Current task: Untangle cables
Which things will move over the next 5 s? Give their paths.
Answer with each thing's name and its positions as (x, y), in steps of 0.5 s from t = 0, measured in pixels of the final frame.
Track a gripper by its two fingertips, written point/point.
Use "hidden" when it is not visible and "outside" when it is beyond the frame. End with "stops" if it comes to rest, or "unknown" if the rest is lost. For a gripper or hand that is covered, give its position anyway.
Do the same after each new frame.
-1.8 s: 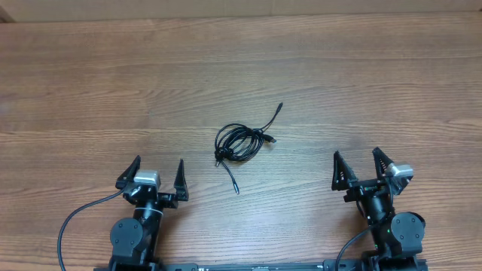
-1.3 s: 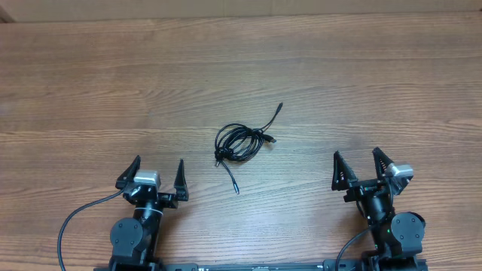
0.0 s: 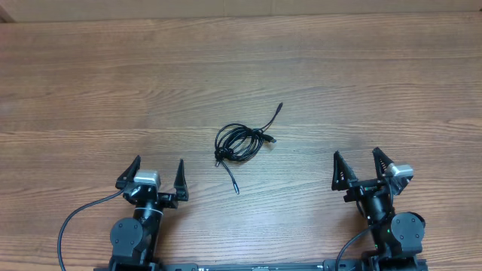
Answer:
robot's left gripper: (141, 158)/(180, 161) (140, 157)/(180, 160) (141, 158)/(180, 160) (141, 158)/(180, 160) (140, 158)/(180, 160) (135, 153)/(177, 155) (132, 148)/(177, 156) (97, 156)/(154, 166) (140, 136)/(172, 140) (175, 138)/(175, 138) (195, 126)/(195, 126)
robot's right gripper: (339, 154)/(374, 150) (339, 154)/(374, 150) (339, 154)/(374, 150) (339, 154)/(374, 150) (339, 154)/(374, 150) (339, 154)/(374, 150) (339, 154)/(374, 150) (339, 154)/(374, 150) (330, 159)/(364, 151) (348, 148)/(386, 136) (317, 122)/(349, 123)

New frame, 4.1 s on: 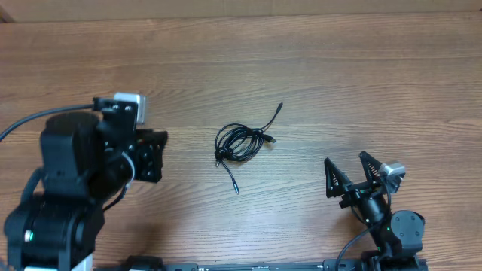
black tangled cable bundle: (241, 144) (241, 144) (241, 144) (241, 144) (240, 143) (235, 139) (229, 134) (226, 131) (228, 132) (231, 128) (237, 118)
robot's left gripper: (153, 135)/(165, 136) (179, 137)/(179, 137) (197, 122)/(198, 122) (208, 127)/(214, 128) (214, 128)/(227, 133) (220, 129)/(231, 133) (214, 126)/(230, 133) (214, 126)/(221, 129) (214, 127)/(215, 127) (200, 128)/(216, 130) (208, 120)/(224, 124)
robot's right gripper: (329, 161)/(361, 153) (345, 141)/(384, 131) (310, 121)/(336, 124) (285, 126)/(294, 131) (258, 137)/(272, 142) (254, 145)/(257, 146) (244, 123)/(244, 123) (240, 120)/(247, 120) (243, 124)/(252, 126) (238, 143)/(239, 143) (251, 126)/(251, 126)

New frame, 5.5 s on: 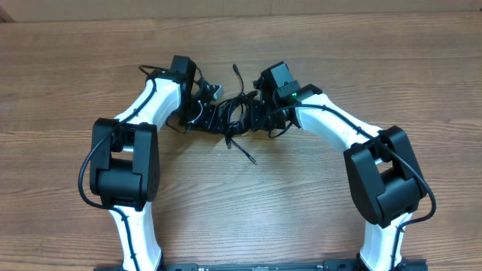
black tangled cable bundle: (237, 116) (237, 116) (233, 120) (218, 139) (219, 128) (219, 128) (222, 130) (224, 130) (225, 130) (226, 131) (232, 132)
robot's left gripper: (211, 129)/(225, 131) (212, 102)/(227, 105) (221, 114)/(225, 115) (210, 140)/(210, 140) (203, 117)/(213, 115) (216, 124)/(216, 124) (221, 126)/(221, 126) (224, 127)/(225, 127) stops
robot's right gripper: (246, 124)/(248, 124) (250, 119)/(263, 122) (257, 123)/(271, 126) (257, 138)/(271, 140) (237, 142)/(252, 144) (233, 133)/(244, 138) (231, 129)/(242, 136) (236, 126)/(244, 133) (237, 131)/(245, 137) (241, 139)/(243, 140) (254, 143)/(254, 143)

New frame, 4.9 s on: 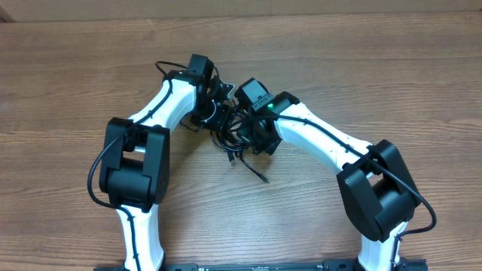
robot's right gripper: (252, 144)/(252, 144) (263, 145)/(263, 145) (255, 135)/(266, 140) (247, 131)/(257, 136) (247, 140)/(253, 144) (261, 146)/(261, 146) (268, 143)/(269, 143) (285, 144)/(287, 145) (253, 126)/(267, 130) (247, 135)/(258, 137) (251, 136)/(258, 137)

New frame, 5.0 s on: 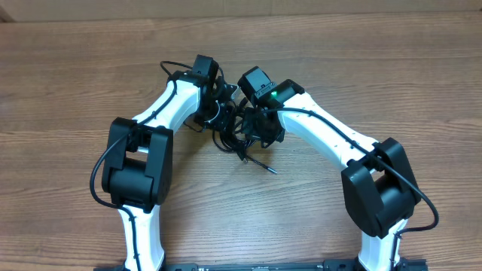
robot's right gripper: (251, 136)/(258, 137) (248, 136)/(256, 138) (262, 144)/(262, 144) (276, 141)/(276, 141) (291, 142)/(291, 142) (264, 125)/(278, 127) (258, 140)/(271, 141) (269, 142)/(276, 143) (276, 137)/(281, 137) (270, 133)/(275, 133) (271, 130)/(276, 129)

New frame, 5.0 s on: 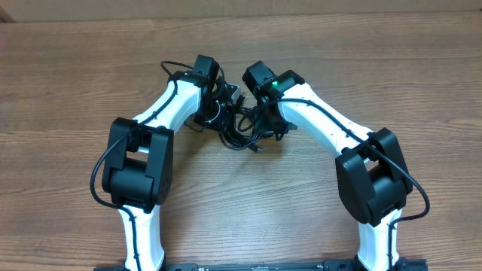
robot's right gripper: (271, 130)/(276, 129) (270, 127)/(275, 125) (268, 127)/(271, 125) (275, 130)/(275, 130) (294, 125)/(295, 125) (260, 129)/(287, 111) (271, 129)/(278, 125) (276, 131)/(276, 131) (296, 118)/(299, 117) (274, 125)/(285, 117) (271, 128)/(277, 123)

